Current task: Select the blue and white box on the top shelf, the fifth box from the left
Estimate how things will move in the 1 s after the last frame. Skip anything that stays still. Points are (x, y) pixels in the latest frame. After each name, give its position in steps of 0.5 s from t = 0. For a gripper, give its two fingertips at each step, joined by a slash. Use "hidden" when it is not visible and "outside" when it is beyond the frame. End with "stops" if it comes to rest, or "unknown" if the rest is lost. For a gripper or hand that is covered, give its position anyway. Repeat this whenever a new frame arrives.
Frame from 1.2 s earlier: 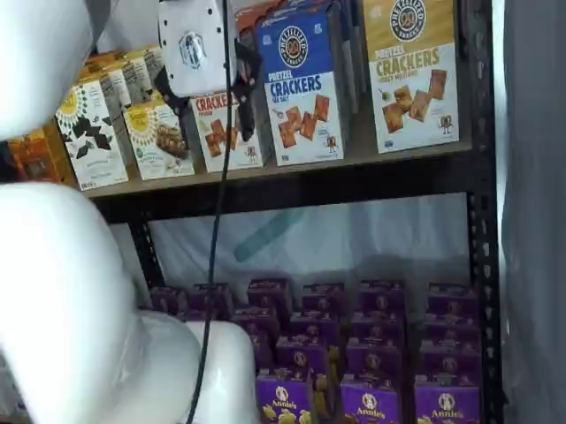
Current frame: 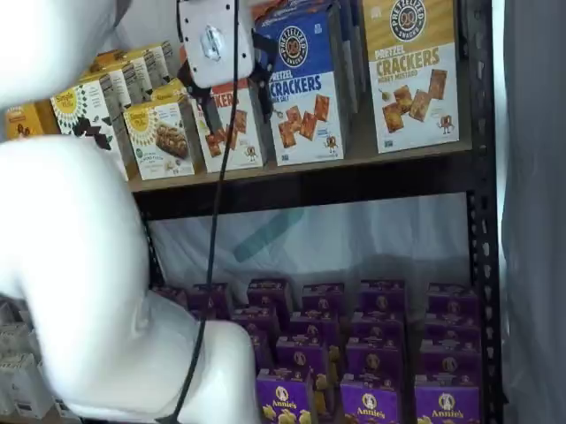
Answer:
robot gripper: (214, 132)/(267, 122) (223, 119)/(275, 107) (225, 110)/(279, 99)

